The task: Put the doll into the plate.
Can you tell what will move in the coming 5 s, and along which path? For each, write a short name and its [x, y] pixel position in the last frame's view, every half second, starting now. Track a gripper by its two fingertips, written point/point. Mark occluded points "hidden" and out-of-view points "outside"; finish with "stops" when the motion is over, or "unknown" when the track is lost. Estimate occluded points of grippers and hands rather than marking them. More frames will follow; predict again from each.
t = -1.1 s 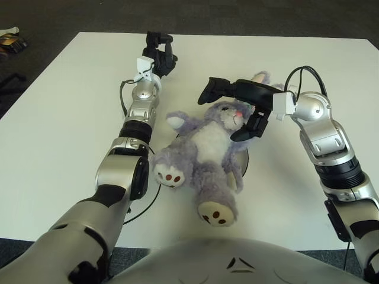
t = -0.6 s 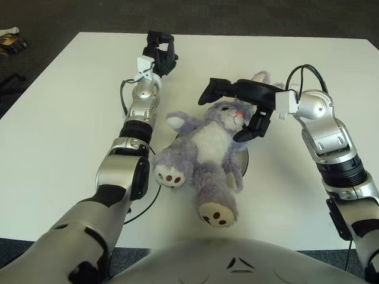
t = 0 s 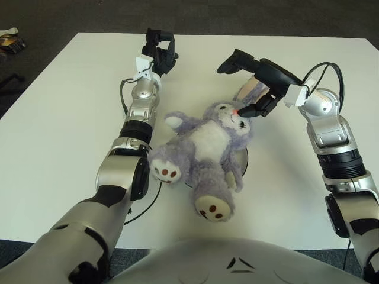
left gripper: [172, 39]/[173, 36] [172, 39]/[172, 36] [169, 42]/[169, 40] [164, 50]/[164, 47] [160, 56]/[160, 54] [158, 63]/[158, 61] [158, 73]/[159, 70] [157, 82]/[160, 77] [154, 89]/[158, 82] [152, 93]/[153, 83] [152, 95]/[153, 84]
right gripper: [238, 113]/[217, 72] [238, 102]/[227, 62] [243, 92]/[239, 55] [252, 82]/[256, 48] [262, 77]/[269, 49] [272, 75]/[280, 56] [282, 78]/[289, 71] [290, 88]/[292, 80] [284, 99]/[279, 98] [281, 104]/[277, 102] [279, 106]/[276, 104]

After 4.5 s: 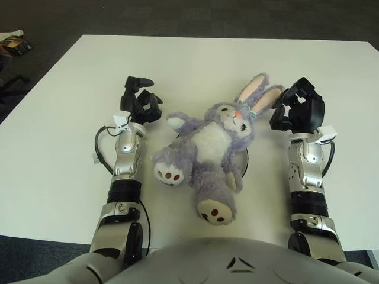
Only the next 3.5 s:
left gripper: [152, 93]/[153, 83] [152, 95]/[153, 84] [153, 96]/[153, 85] [153, 97]/[154, 87] [156, 99]/[159, 89] [157, 101]/[162, 92] stops

